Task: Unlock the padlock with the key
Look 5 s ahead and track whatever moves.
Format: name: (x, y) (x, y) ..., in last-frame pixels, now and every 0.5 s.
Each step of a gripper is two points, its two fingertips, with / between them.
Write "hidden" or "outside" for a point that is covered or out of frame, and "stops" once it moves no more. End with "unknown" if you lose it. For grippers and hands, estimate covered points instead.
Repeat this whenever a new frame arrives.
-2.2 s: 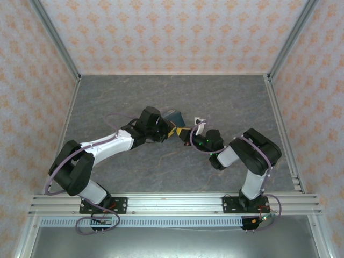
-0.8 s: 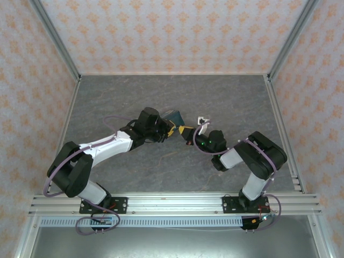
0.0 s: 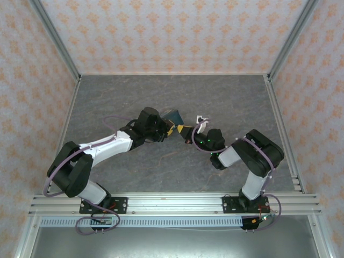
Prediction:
blue Starry Night tin box: (166, 124) (165, 124) (166, 125) (166, 125) (165, 124) (165, 124) (164, 123) (163, 122) (156, 125) (155, 127) (155, 127)
small blue padlock: (173, 128) (173, 128) (174, 128) (174, 128) (173, 128) (173, 128) (172, 128) (172, 128) (165, 139) hidden (159, 140)
small silver key: (177, 127) (177, 129) (177, 131) (178, 128) (178, 127) (177, 127) (178, 128) (181, 129) (183, 128) (182, 127) (180, 120)
robot's left gripper: (172, 128)/(173, 126) (172, 128)/(173, 126) (172, 129)/(173, 127) (172, 129)/(173, 127) (172, 128)/(173, 126) (172, 128)/(173, 126) (173, 126)/(173, 126) (172, 128)/(172, 127) (166, 138)/(166, 138) (160, 144)/(162, 141) (154, 120)/(161, 112)
robot's right gripper: (179, 127)/(179, 127) (177, 130)/(177, 130) (180, 130)/(180, 130) (180, 129)/(180, 129) (179, 127)/(180, 127) (179, 126)/(179, 126) (177, 130)/(177, 130) (183, 129)/(183, 129) (185, 128)/(185, 128) (184, 127)/(184, 127) (183, 120)/(183, 120)

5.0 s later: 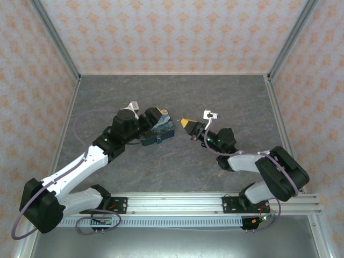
small silver key: (180, 120) (177, 111) (175, 111) (175, 111) (176, 113) (176, 119) (175, 121) (174, 122) (174, 122) (175, 121) (177, 122)
robot's left gripper: (154, 121)/(161, 112) (168, 110)/(172, 102) (174, 106)/(176, 103) (174, 106)/(174, 106) (174, 107)/(175, 106) (174, 112)/(174, 112) (175, 114)/(175, 114) (175, 116)/(176, 116) (175, 116)/(175, 116) (142, 110)/(154, 106) (124, 129)/(138, 119)
robot's right gripper: (183, 120)/(183, 120) (179, 112)/(179, 112) (178, 112)/(178, 112) (177, 112)/(178, 112) (184, 118)/(187, 115) (177, 126)/(179, 121) (174, 126)/(175, 123) (175, 125)/(175, 124) (175, 126)/(175, 126) (177, 124)/(177, 124) (179, 125)/(179, 125)

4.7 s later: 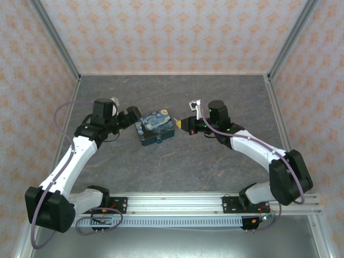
blue Starry Night tin box: (155, 127) (155, 127) (160, 128) (166, 130) (166, 130) (166, 130) (166, 129) (166, 128) (166, 127) stops
small silver key: (176, 120) (178, 122) (180, 124) (180, 126) (179, 126) (178, 123) (178, 123) (178, 123) (179, 123) (180, 122) (182, 121)
robot's left gripper: (125, 123)/(139, 113) (130, 127)/(142, 117) (145, 117)/(157, 109) (143, 112)/(156, 106) (138, 143)/(151, 139) (152, 150)/(163, 149) (155, 143)/(164, 144) (157, 142)/(166, 143) (160, 141)/(166, 142) (163, 141)/(166, 142) (164, 140)/(167, 140)
robot's right gripper: (178, 123)/(178, 123) (181, 128)/(181, 128) (182, 127)/(182, 127) (183, 128)/(183, 128) (181, 129)/(181, 129) (179, 124)/(179, 124) (180, 125)/(180, 125) (180, 125)/(180, 125) (180, 125)/(180, 125) (180, 125)/(180, 125) (184, 122)/(184, 122)

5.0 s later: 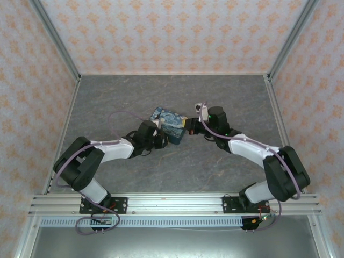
small silver key: (182, 121) (179, 136) (175, 143) (174, 143) (172, 142) stops
robot's right gripper: (184, 122)/(184, 122) (182, 142)/(182, 142) (177, 145)/(177, 145) (175, 147)/(175, 147) (175, 145)/(175, 145) stops

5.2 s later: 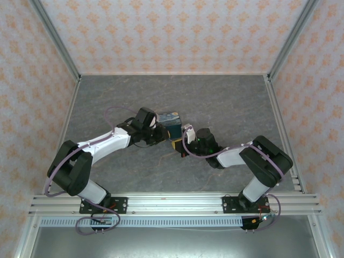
blue Starry Night tin box: (163, 126) (163, 126) (163, 126) (162, 124) (160, 123) (158, 122) (157, 121) stops
small blue padlock: (167, 138) (167, 137) (167, 136) (165, 135) (165, 136) (165, 137) (163, 134) (161, 132) stops
small silver key: (170, 141) (170, 140) (169, 139) (168, 137) (167, 138) (167, 139) (165, 137) (163, 136) stops
robot's left gripper: (166, 138)/(168, 137) (167, 138)/(169, 137) (166, 138)/(168, 137) (165, 135)/(167, 134) (165, 135)/(167, 134) (161, 142)/(169, 136) (151, 143)/(158, 136) (153, 136)/(158, 130) (157, 134)/(161, 129) (160, 132)/(162, 130) (159, 134)/(160, 133)
robot's right gripper: (173, 143)/(173, 143) (173, 142)/(173, 142) (171, 141)/(171, 141) (168, 138)/(168, 138) (168, 138)/(168, 138) (168, 141)/(168, 141) (166, 140)/(166, 140) (164, 137)/(164, 137) (163, 136)/(163, 136) (163, 136)/(163, 136) (166, 134)/(169, 135)

